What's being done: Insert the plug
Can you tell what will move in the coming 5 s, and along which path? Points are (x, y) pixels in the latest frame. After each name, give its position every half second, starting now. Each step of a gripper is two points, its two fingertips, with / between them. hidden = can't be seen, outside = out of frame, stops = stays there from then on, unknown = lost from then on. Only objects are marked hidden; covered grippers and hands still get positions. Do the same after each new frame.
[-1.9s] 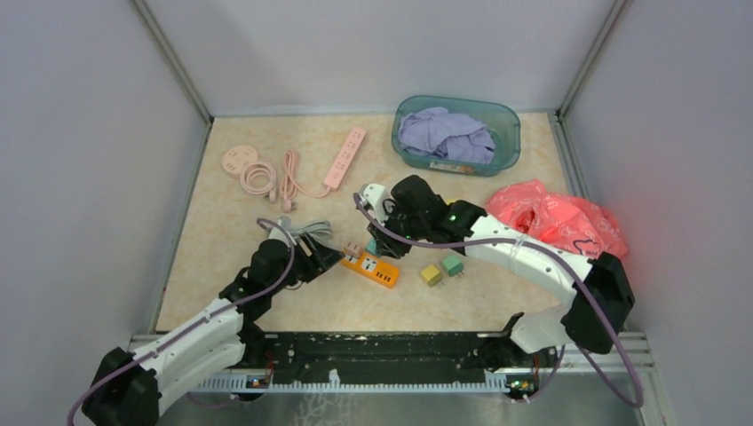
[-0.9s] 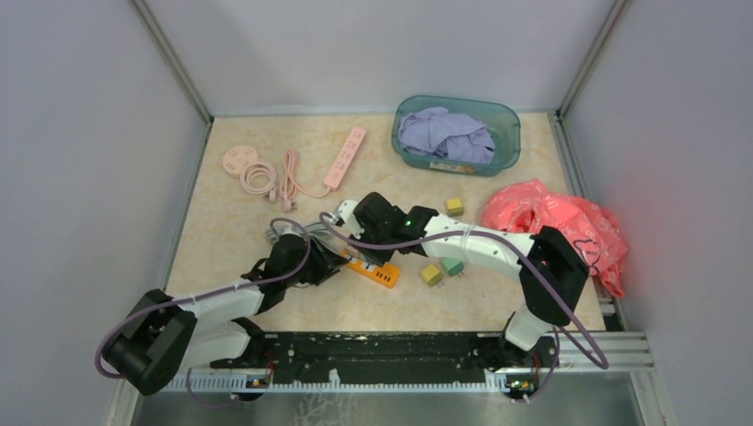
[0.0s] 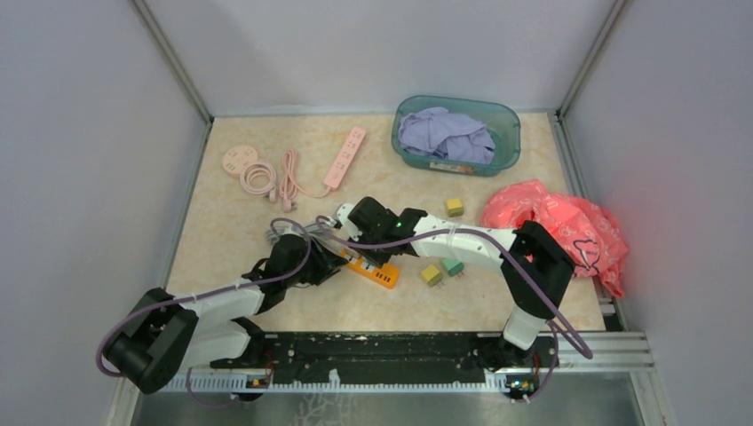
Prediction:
orange power strip: (371, 267) (369, 267) (368, 266) (368, 267) (367, 267) (374, 260) (390, 243) (415, 218) stops
pink plug: hidden hidden hidden hidden (352, 246) (357, 238) hidden hidden (413, 187) stops
grey bundled cable: (301, 232) (301, 232) (301, 231) (302, 230) (306, 229) (309, 226) (331, 207) (367, 176) stops
robot's left gripper: (339, 267)/(346, 260) (339, 267)/(346, 260) (340, 267)/(347, 260) (322, 259)/(334, 249) (274, 224)/(299, 212) (238, 215)/(273, 206) (235, 216)/(270, 207) (240, 214)/(275, 206) (245, 213)/(278, 204) (236, 200)/(263, 183) (235, 195)/(252, 182)
robot's right gripper: (371, 260)/(375, 254) (372, 261)/(375, 255) (369, 259)/(373, 253) (373, 273)/(386, 253) (370, 281)/(387, 256) (375, 273)/(387, 260) (402, 246)/(417, 238) (419, 225)/(435, 220) (406, 218)/(433, 210) (415, 221)/(444, 213) (419, 215)/(449, 208)

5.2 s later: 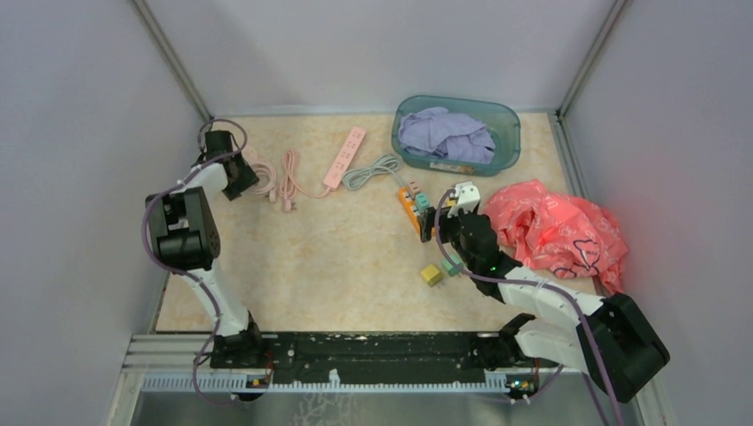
round pink power socket: (241, 160) (248, 166) (262, 192) (291, 224) (334, 243) (391, 242) (387, 249) (373, 244) stops
pink coiled cable: (259, 180) (257, 194) (263, 228) (297, 259) (339, 278) (377, 274) (338, 271) (321, 266) stops
robot's left gripper: (239, 194)/(253, 184) (242, 196)/(242, 196) (246, 238)/(246, 238) (287, 261)/(287, 261) (324, 280)/(324, 280) (366, 267)/(366, 267) (319, 261)/(322, 261) (300, 253)/(312, 253) (292, 239)/(324, 235) (308, 241)/(336, 238) (320, 252)/(344, 251)
robot's right gripper: (419, 215)/(449, 208) (419, 216)/(449, 208) (419, 214)/(449, 206) (420, 214)/(450, 207) (420, 214)/(450, 207) (422, 214)/(452, 207) (422, 214)/(452, 207) (417, 220)/(446, 212) (413, 229)/(441, 219) (411, 247)/(436, 237) (413, 266)/(436, 254)

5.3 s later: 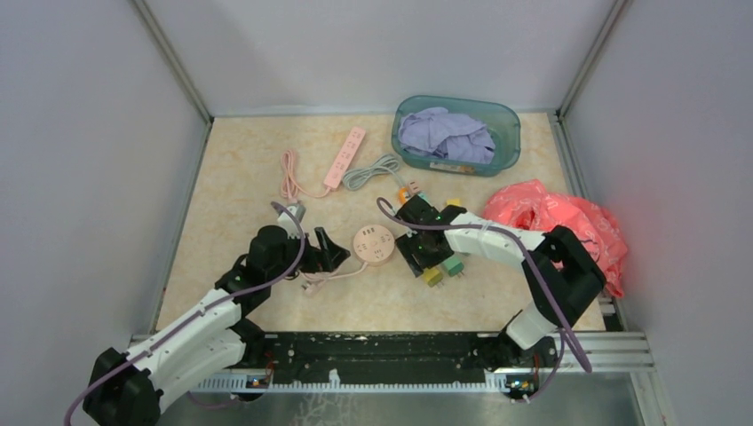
yellow plug: (432, 275) (424, 270) (415, 264) (406, 259) (397, 254) (389, 249) (385, 247) (380, 245) (366, 237) (374, 262) (379, 275)
robot's left gripper: (325, 252)/(349, 252) (332, 254)/(355, 255) (340, 258)/(363, 259) (352, 259)/(373, 261) (367, 259)/(387, 263) (375, 251)/(394, 256) (388, 247)/(394, 249) (380, 246)/(386, 249) (364, 239)/(369, 243) (373, 266)/(375, 274) (378, 276)/(378, 285)
robot's right gripper: (417, 274)/(435, 263) (421, 276)/(433, 268) (409, 269)/(421, 262) (398, 251)/(411, 247) (391, 242)/(404, 241) (385, 238)/(396, 239) (384, 240)/(394, 241) (381, 241)/(401, 239) (387, 251)/(411, 234) (386, 278)/(395, 245) (380, 285)/(381, 260)

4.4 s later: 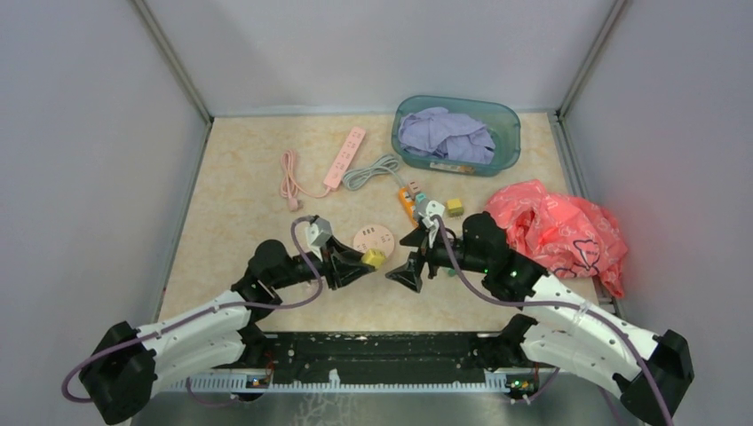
yellow plug: (373, 259) (379, 275) (378, 273) (379, 268) (386, 247) (388, 235) hidden hidden hidden hidden hidden
robot's left gripper: (371, 259)/(374, 267) (378, 275)/(378, 284) (379, 278)/(378, 287) (375, 265)/(377, 277) (360, 241)/(372, 258) (345, 233)/(363, 241) (340, 235)/(359, 236) (346, 244)/(361, 242) stops
robot's right gripper: (386, 273)/(399, 242) (381, 284)/(384, 257) (380, 282)/(380, 275) (380, 274)/(381, 267) (387, 252)/(391, 246) (389, 238)/(395, 233) (383, 239)/(390, 235) stops

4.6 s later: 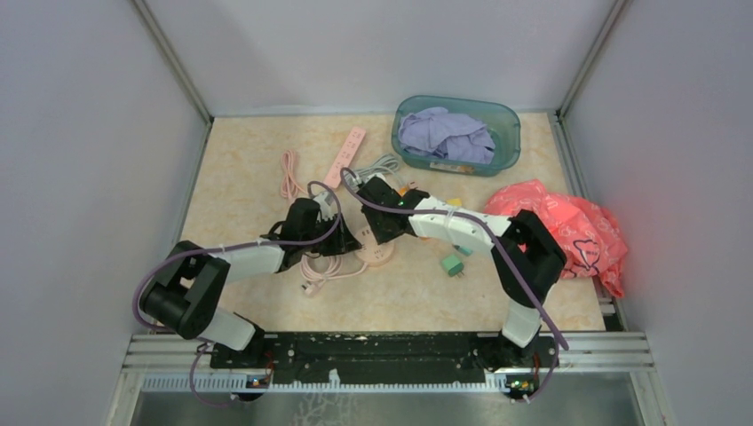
green plug: (452, 266) (452, 266) (452, 266) (452, 266) (452, 266) (452, 266) (451, 266) (450, 268) (448, 270) (439, 271) (423, 261)
robot's left gripper: (350, 246)/(360, 245) (352, 246)/(360, 244) (352, 245)/(359, 244) (354, 245)/(361, 244) (352, 243)/(366, 239) (338, 241)/(356, 238) (325, 245)/(345, 242) (326, 252)/(347, 248) (333, 255)/(354, 252) (344, 260)/(365, 259) (356, 259)/(377, 261)
robot's right gripper: (380, 237)/(387, 234) (381, 238)/(388, 235) (379, 236)/(385, 233) (379, 228)/(385, 224) (383, 232)/(393, 224) (403, 243)/(426, 231) (429, 255)/(457, 248) (433, 260)/(458, 255) (434, 268)/(453, 264) (432, 267)/(446, 264) (406, 254)/(420, 252)

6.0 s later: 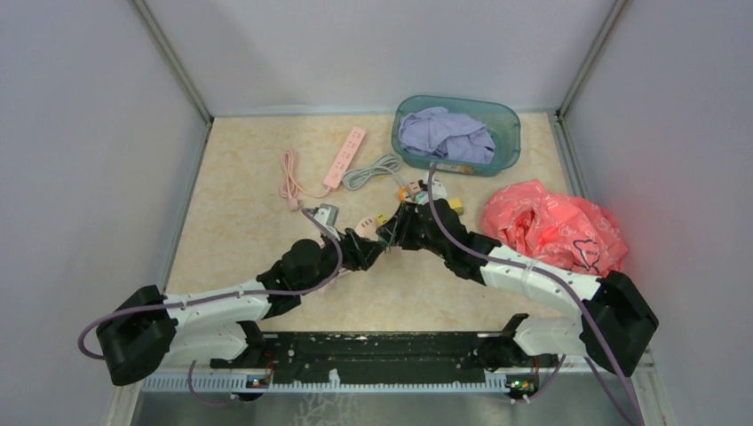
green plug: (386, 237) (383, 235) (380, 234) (366, 226) (374, 246) (380, 262) (382, 267) (381, 264) (379, 255) (377, 246) (373, 238)
robot's left gripper: (370, 240)/(385, 243) (380, 237)/(386, 239) (376, 236)/(382, 238) (359, 229)/(364, 232) (367, 247)/(370, 253) (374, 261)/(375, 268) (377, 266)/(377, 273) (375, 262)/(376, 269) (352, 231)/(362, 239) (337, 236)/(351, 238) (340, 240)/(353, 237)
robot's right gripper: (379, 230)/(391, 231) (378, 230)/(389, 232) (373, 228)/(389, 230) (373, 233)/(393, 225) (382, 254)/(392, 231) (385, 271)/(386, 247) (383, 272)/(381, 260) (381, 267)/(381, 260) (381, 255)/(383, 249) (376, 244)/(381, 239) (371, 234)/(377, 230)

